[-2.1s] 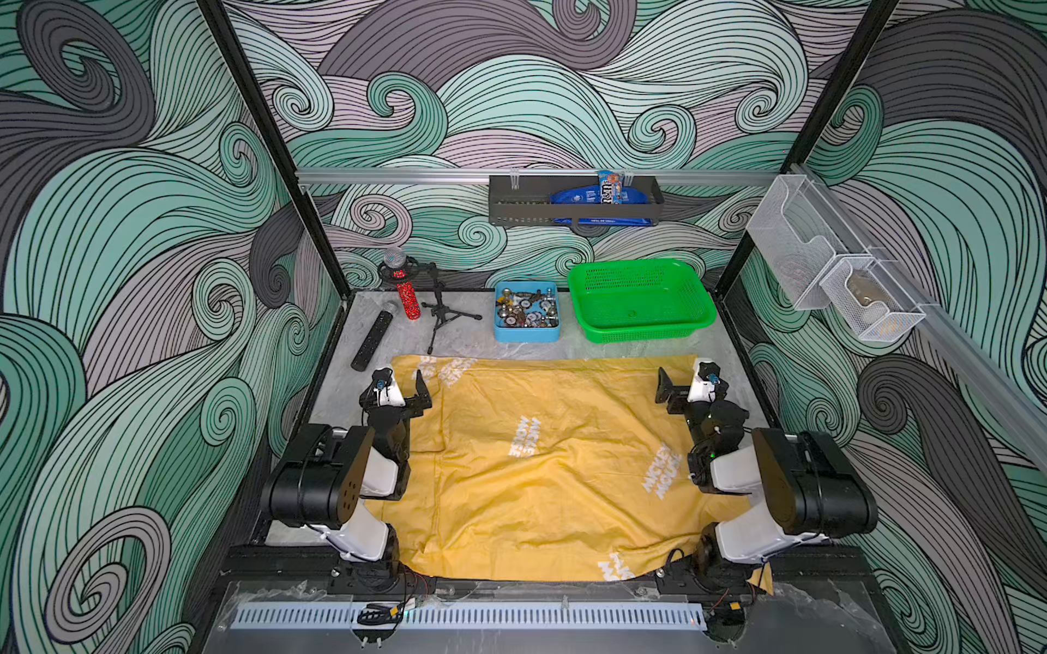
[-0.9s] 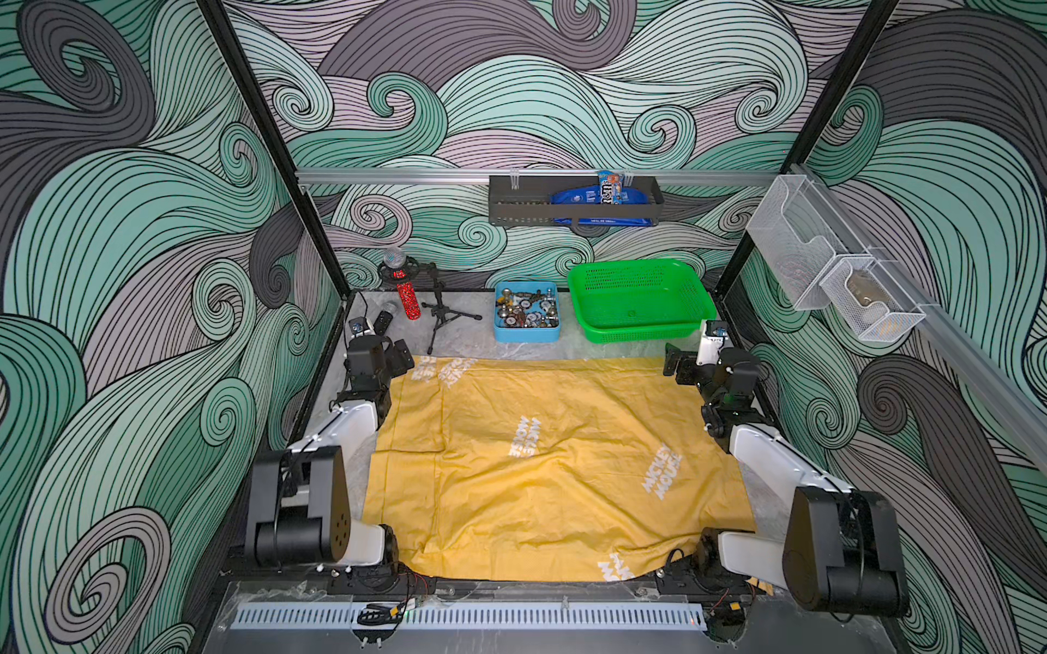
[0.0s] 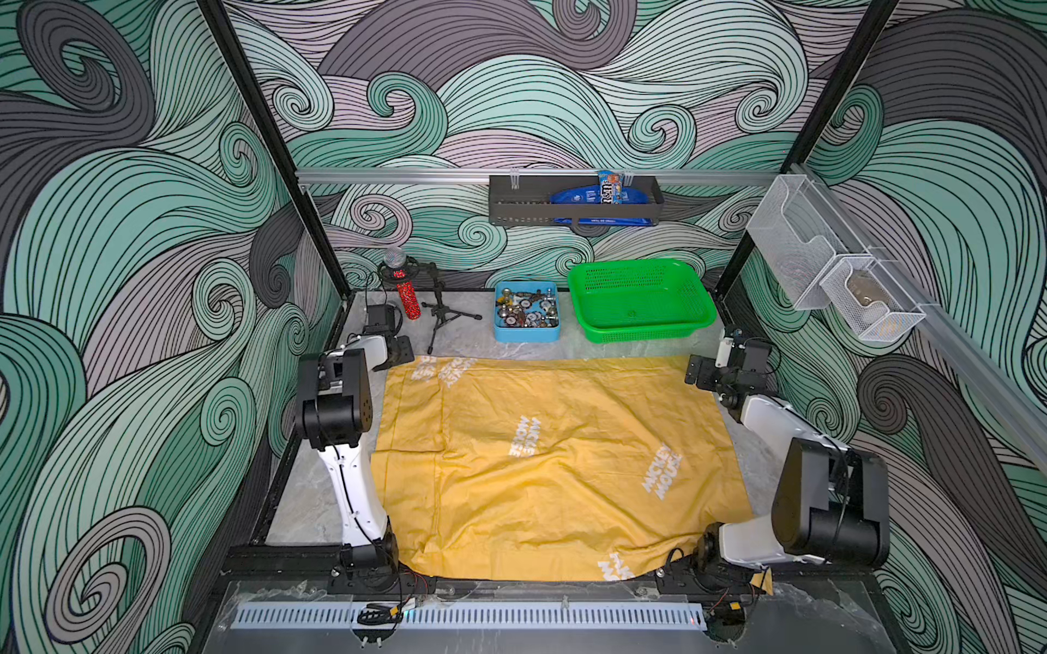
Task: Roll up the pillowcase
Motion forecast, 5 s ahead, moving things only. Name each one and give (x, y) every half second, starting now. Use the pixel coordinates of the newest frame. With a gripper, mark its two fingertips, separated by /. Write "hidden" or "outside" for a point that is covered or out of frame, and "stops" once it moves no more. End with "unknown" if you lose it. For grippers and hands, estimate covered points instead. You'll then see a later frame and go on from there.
yellow Mickey Mouse pillowcase: (558, 468) (558, 468) (558, 468) (558, 468) (558, 468) (558, 468) (558, 467) (559, 459) (560, 431) (560, 396) (560, 397)
robot's left gripper: (387, 360)/(409, 353) (400, 360)/(406, 359) (403, 363)/(404, 363) (403, 365)/(405, 365) (404, 365)/(406, 365) (404, 366)/(406, 365) (403, 367)/(404, 367) (387, 354)/(389, 353) (376, 315)/(378, 315) (383, 280)/(385, 280) (387, 282)/(389, 281)
robot's right gripper: (692, 364)/(733, 371) (691, 363)/(732, 371) (692, 357)/(722, 364) (681, 356)/(707, 360) (684, 355)/(700, 356) (687, 356)/(691, 356) (693, 351)/(694, 351) (708, 348)/(709, 348) (734, 288)/(736, 289) (739, 281)/(740, 282) (745, 290)/(747, 290)

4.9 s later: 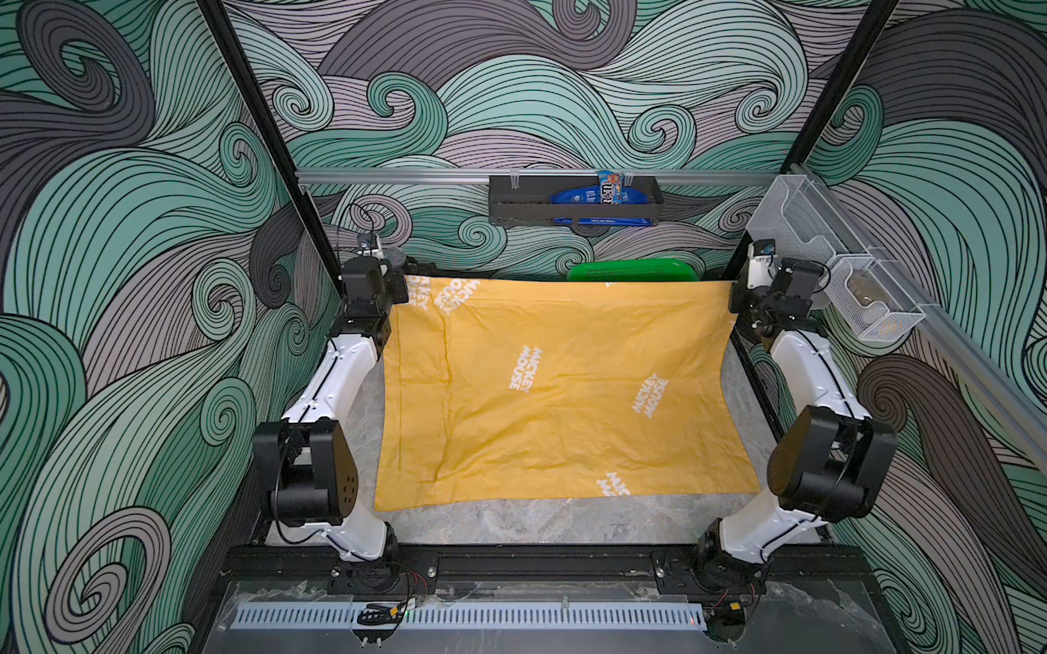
yellow Mickey Mouse pillowcase: (560, 392) (561, 409) (564, 435) stops
robot's left gripper: (385, 270)/(387, 270) (375, 310)/(377, 310) (382, 373)/(385, 372) (377, 417)/(379, 416) (377, 437)/(380, 435) (377, 452)/(379, 450) (373, 452)/(374, 450) (373, 456)/(375, 454) (376, 472)/(381, 467) (365, 469)/(381, 451) (383, 479)/(405, 458)
robot's right gripper: (743, 281)/(744, 281) (749, 318)/(751, 318) (737, 373)/(738, 372) (749, 404)/(750, 404) (756, 420)/(758, 420) (743, 443)/(744, 442) (755, 436)/(757, 436) (754, 450)/(755, 449) (743, 465)/(746, 464) (736, 459)/(753, 446) (638, 426)/(651, 400)

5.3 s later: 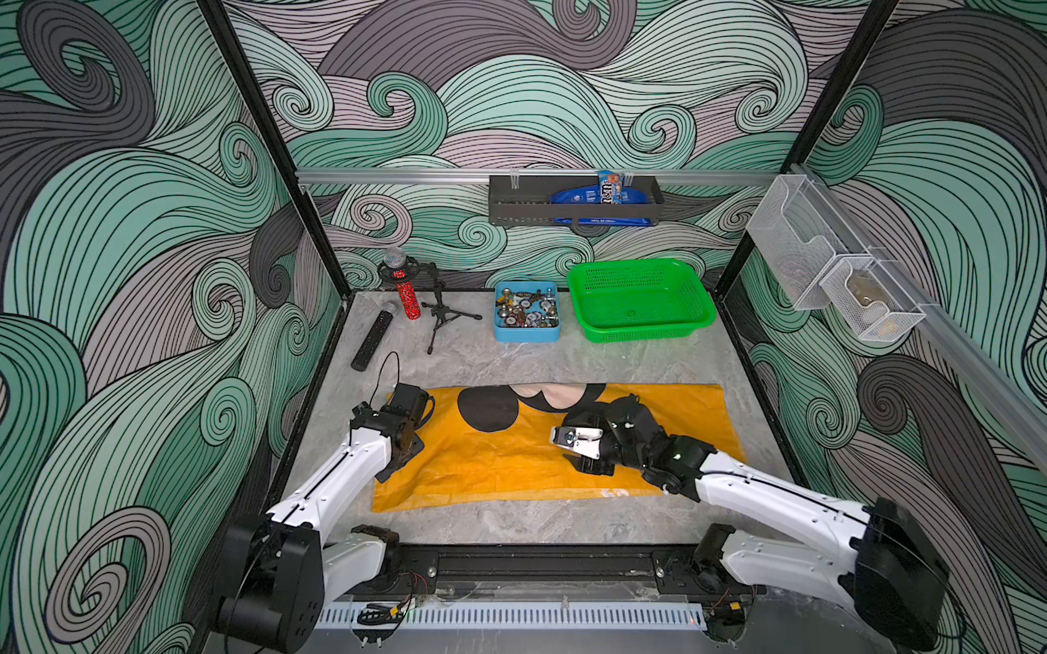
robot's left gripper: (381, 468)/(405, 449) (390, 457)/(413, 441) (392, 456)/(414, 443) (393, 455)/(415, 441) (392, 454)/(414, 441) (392, 453)/(414, 440) (387, 448)/(411, 435) (371, 434)/(396, 422) (379, 451)/(394, 443) (386, 448)/(387, 447) (381, 438)/(382, 437)
robot's right gripper: (566, 454)/(571, 424) (510, 491)/(509, 465) (479, 497)/(477, 472) (476, 491)/(475, 481) (474, 488)/(474, 487) (473, 501)/(473, 500) (476, 516)/(475, 506) (478, 481)/(479, 458) (516, 455)/(520, 432) (522, 451)/(528, 428) (525, 445)/(532, 423)

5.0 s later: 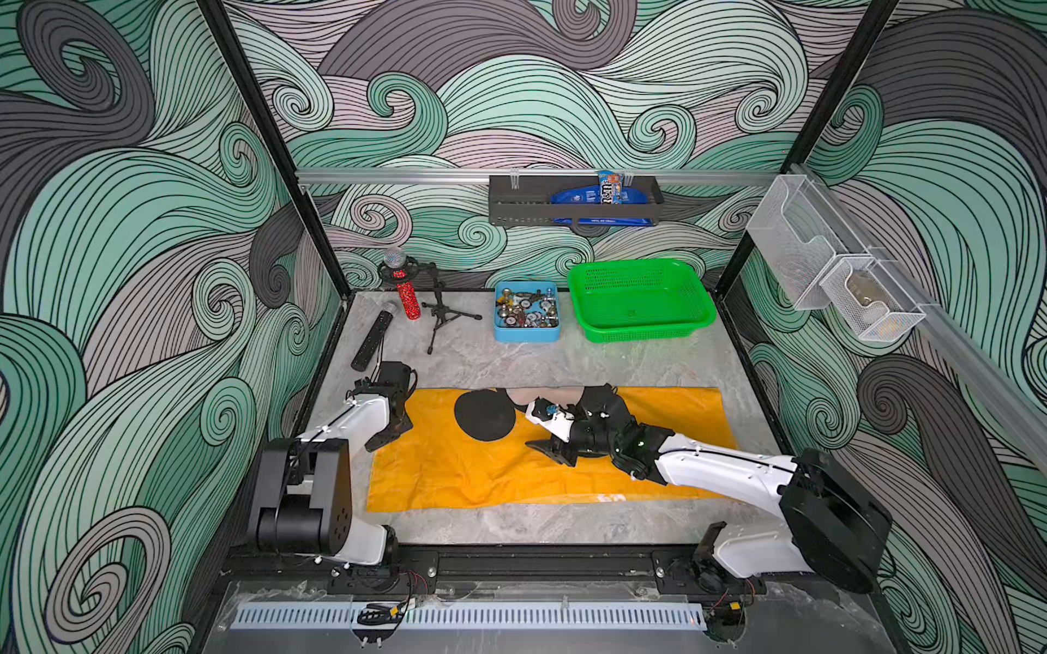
yellow Mickey Mouse pillowcase: (560, 446) (553, 444) (546, 442) (528, 439) (512, 437) stops
robot's left gripper: (380, 437)/(382, 436) (428, 417)/(432, 416) (451, 435)/(456, 433) (409, 422)/(416, 420) (419, 409)/(440, 402) (447, 431)/(474, 422) (447, 436)/(475, 428) stops
robot's right gripper: (527, 444)/(533, 422) (563, 428)/(575, 411) (546, 459)/(553, 439) (517, 464)/(521, 443) (528, 490)/(527, 471) (530, 480)/(530, 475) (526, 478)/(526, 478) (526, 497)/(526, 496) (530, 493)/(530, 476) (531, 479)/(532, 474) (525, 479)/(525, 478)

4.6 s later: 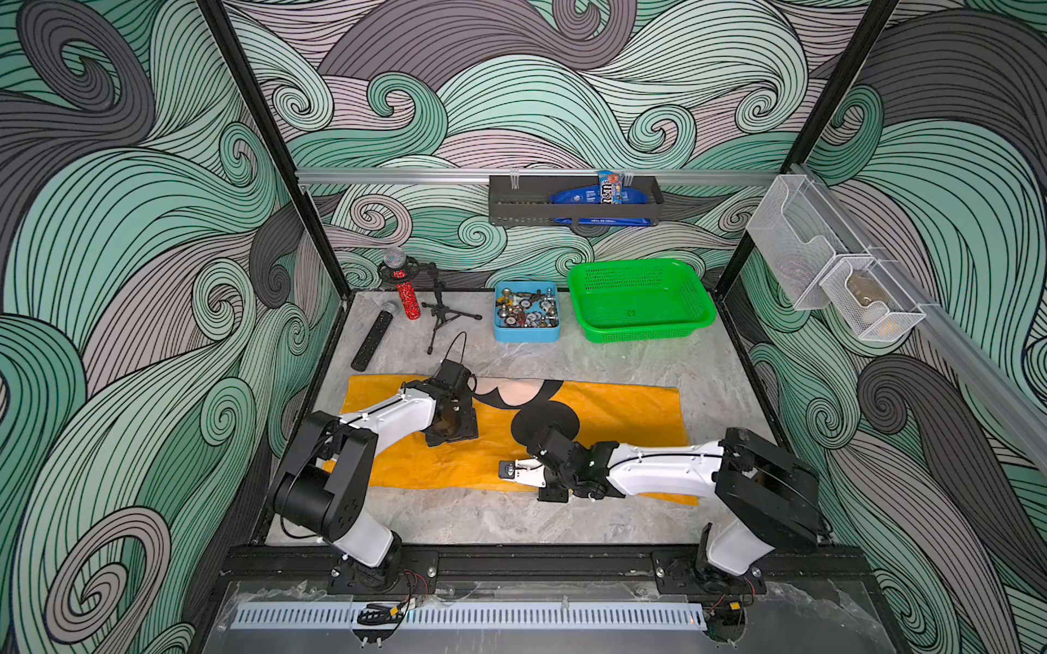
yellow Mickey Mouse pillowcase: (512, 437) (512, 437) (512, 437) (512, 437) (512, 437) (512, 439) (512, 441) (509, 441) (499, 440) (486, 440) (483, 440)
robot's left gripper: (445, 438)/(473, 432) (445, 438)/(473, 433) (445, 438)/(473, 433) (445, 438)/(473, 433) (445, 439)/(473, 434) (445, 439)/(473, 434) (443, 439)/(471, 435) (467, 426)/(494, 423) (469, 441)/(495, 438) (437, 438)/(465, 431) (467, 416)/(496, 413)
robot's right gripper: (531, 477)/(531, 476) (525, 484)/(525, 483) (522, 488)/(522, 474) (520, 482)/(520, 477) (518, 479)/(518, 478) (516, 493)/(516, 492) (519, 500)/(519, 496) (555, 453)/(558, 445) (584, 444)/(594, 430) (611, 404)/(635, 403) (637, 447)/(654, 453)

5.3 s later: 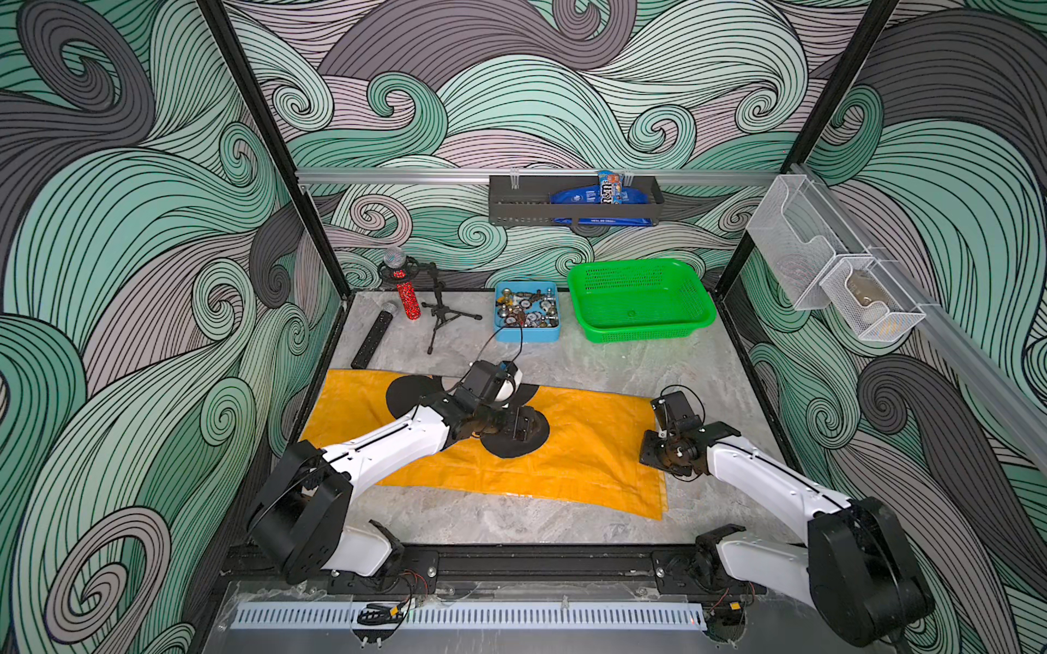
robot's left gripper: (509, 420)/(540, 425) (537, 440)/(570, 453) (538, 449)/(570, 463) (536, 453)/(569, 466) (542, 459)/(574, 473) (547, 465)/(578, 480) (566, 449)/(596, 464) (566, 450)/(597, 466) (566, 450)/(596, 466) (569, 448)/(598, 463) (566, 442)/(596, 456)
robot's right gripper: (642, 454)/(659, 460) (646, 459)/(657, 463) (648, 463)/(656, 465) (654, 462)/(654, 462) (662, 452)/(662, 452) (657, 451)/(670, 455) (648, 447)/(669, 454) (648, 447)/(663, 451) (648, 445)/(648, 445) (678, 446)/(678, 446) (659, 436)/(660, 436)

